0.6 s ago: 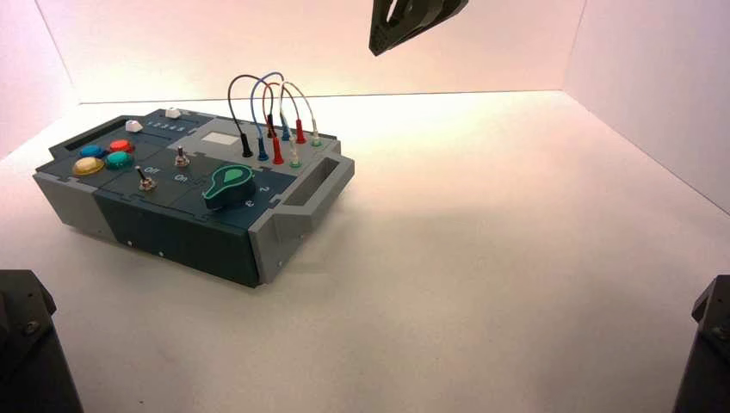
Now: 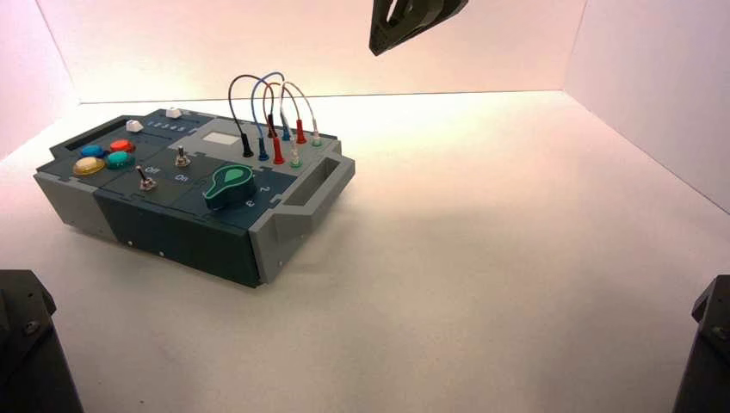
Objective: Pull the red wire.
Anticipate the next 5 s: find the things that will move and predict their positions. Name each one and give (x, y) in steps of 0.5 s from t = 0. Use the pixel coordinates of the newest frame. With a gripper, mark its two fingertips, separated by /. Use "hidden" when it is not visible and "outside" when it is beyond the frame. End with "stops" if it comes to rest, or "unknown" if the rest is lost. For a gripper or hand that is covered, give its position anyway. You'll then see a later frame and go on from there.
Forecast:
robot's right gripper: (369, 43)/(404, 31) (327, 79)/(361, 64) (245, 119)/(283, 102) (218, 116)/(259, 102) (228, 152)/(273, 131) (243, 146)/(293, 125) (250, 141)/(297, 122) (269, 136)/(313, 119) (277, 131)/(321, 115) (270, 126)/(316, 111) (261, 126)/(309, 114)

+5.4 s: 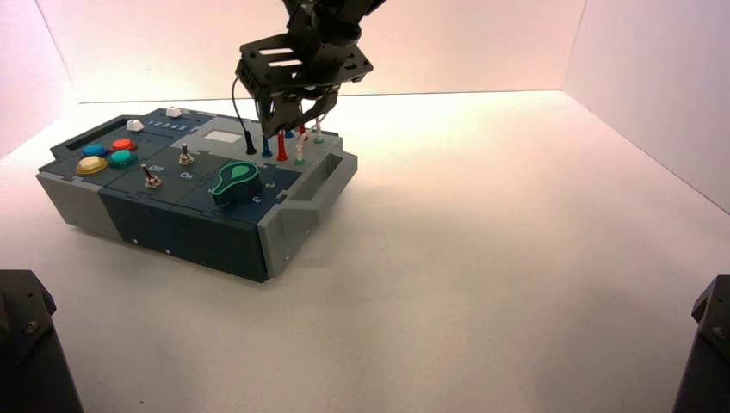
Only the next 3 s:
red wire with plugs: (287, 124) (289, 126) (289, 120) (288, 110) (290, 97) (290, 97) (281, 117)
robot's right gripper: (251, 136)/(300, 122) (256, 144)/(302, 130) (278, 139)/(286, 136) (280, 136)/(280, 136) (277, 73)/(277, 73) (274, 73)/(284, 71) (258, 75)/(301, 67)

